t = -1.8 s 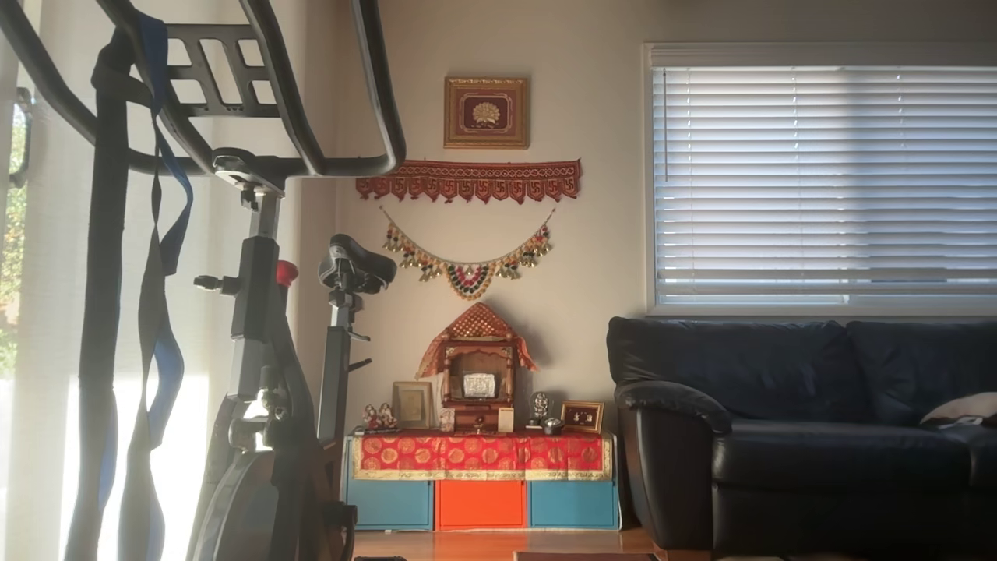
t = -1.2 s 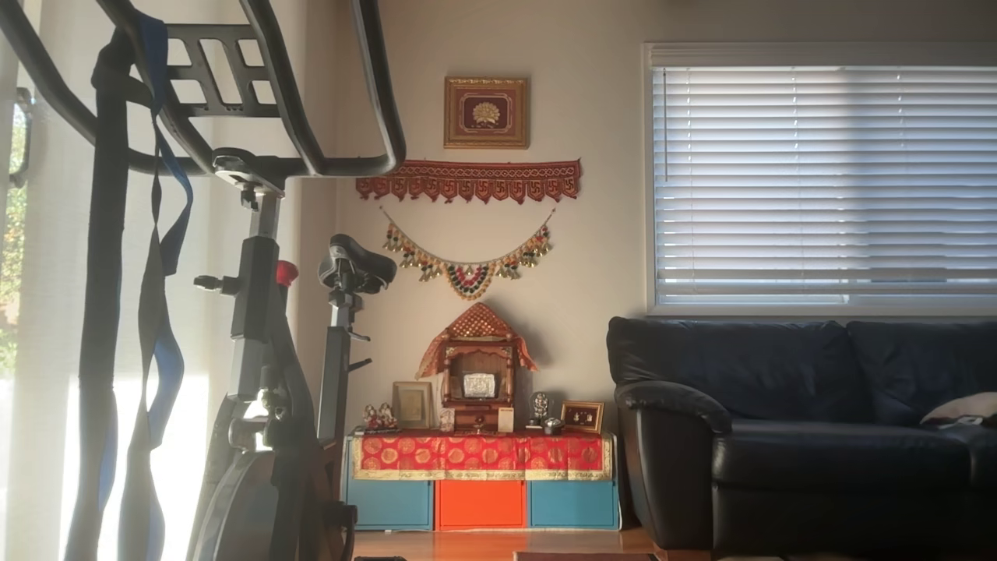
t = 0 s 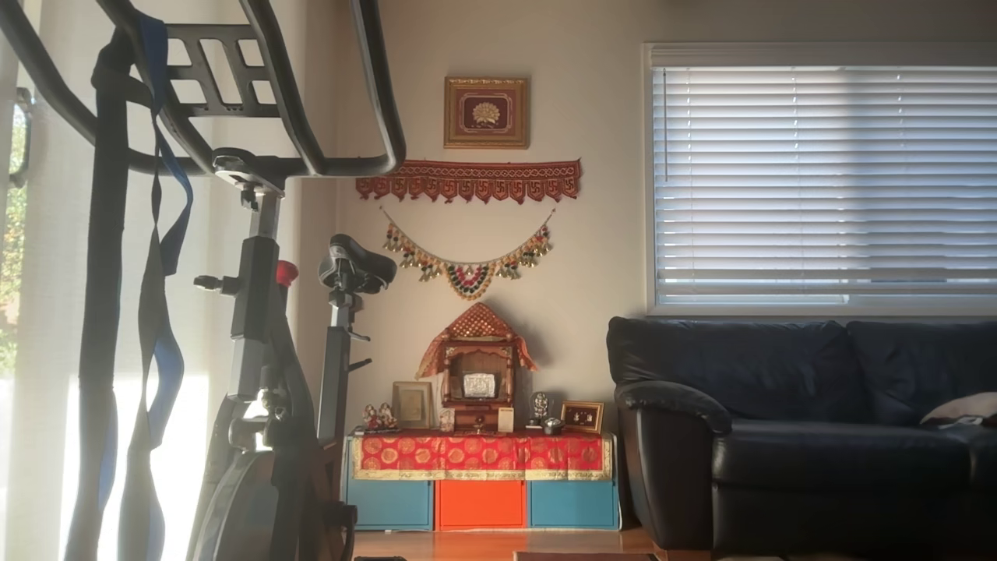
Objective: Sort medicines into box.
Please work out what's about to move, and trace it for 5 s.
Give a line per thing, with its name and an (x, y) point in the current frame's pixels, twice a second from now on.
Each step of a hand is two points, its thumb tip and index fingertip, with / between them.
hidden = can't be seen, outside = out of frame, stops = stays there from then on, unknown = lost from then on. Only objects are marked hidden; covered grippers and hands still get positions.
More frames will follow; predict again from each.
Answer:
hand on the left: outside outside outside outside outside outside outside outside (743, 371)/(749, 380) (741, 373)/(741, 380) (737, 377)/(727, 379)
hand on the right: outside outside outside outside outside outside outside outside (885, 307)/(899, 318) (870, 310)/(883, 321) (846, 314)/(857, 327)

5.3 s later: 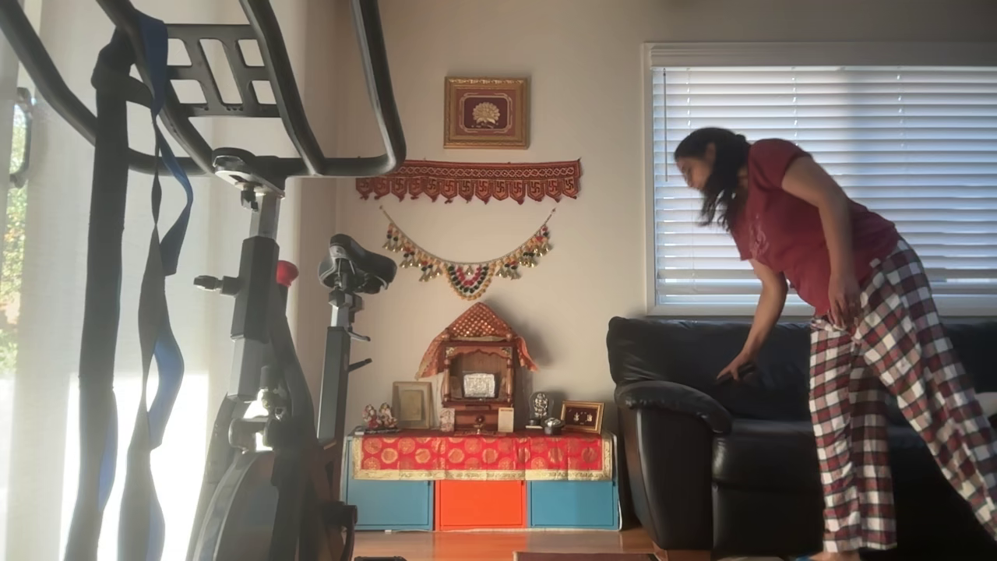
black remote control: (737, 372) hidden hidden hidden hidden hidden hidden (816, 340) (803, 357) (780, 387) (757, 416)
hand on the left: (735, 379)/(718, 379) outside outside outside outside outside outside (805, 341)/(816, 349) outside outside outside

